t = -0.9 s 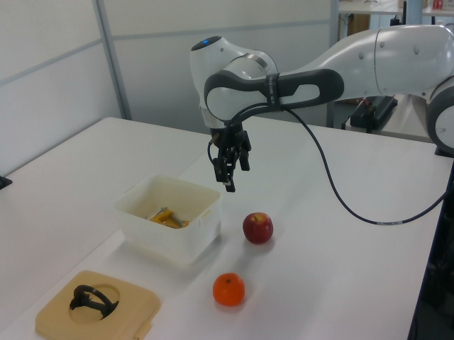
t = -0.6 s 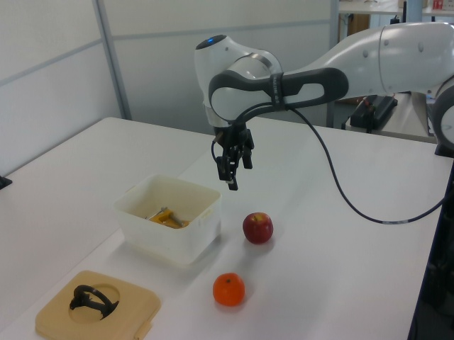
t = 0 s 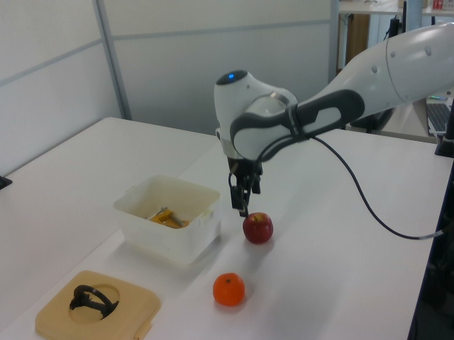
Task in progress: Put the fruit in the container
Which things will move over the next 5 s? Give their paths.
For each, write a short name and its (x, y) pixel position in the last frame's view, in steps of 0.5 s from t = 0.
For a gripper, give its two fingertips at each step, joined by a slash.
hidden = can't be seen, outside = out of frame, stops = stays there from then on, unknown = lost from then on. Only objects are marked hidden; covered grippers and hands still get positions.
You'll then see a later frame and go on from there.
red apple: (258, 228) (258, 228) (259, 227) (260, 209) (221, 174) (196, 194) (194, 221) (199, 216) (201, 215) hidden hidden
gripper: (256, 194)/(244, 216) (264, 210)/(255, 234) (264, 214)/(259, 236) (266, 198)/(260, 219) (233, 163)/(220, 180) (205, 183)/(189, 200) (206, 192)/(186, 211) (232, 185)/(216, 207) (249, 243)/(243, 269) (240, 265)/(238, 295) (237, 276)/(236, 301)

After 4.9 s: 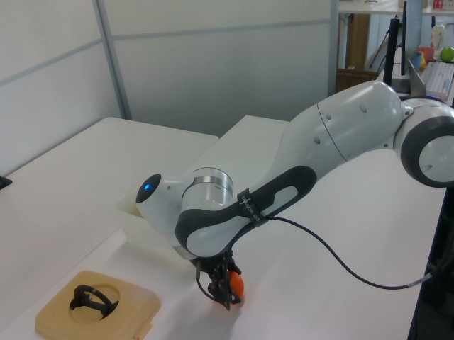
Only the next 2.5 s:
orange: (228, 287) (215, 267) (197, 190) (185, 189) (191, 201) hidden
gripper: (237, 276)/(236, 301) (225, 259)/(222, 283) (212, 188)/(199, 205) (193, 185)/(175, 199) (205, 197)/(186, 212) (226, 181)/(204, 200)

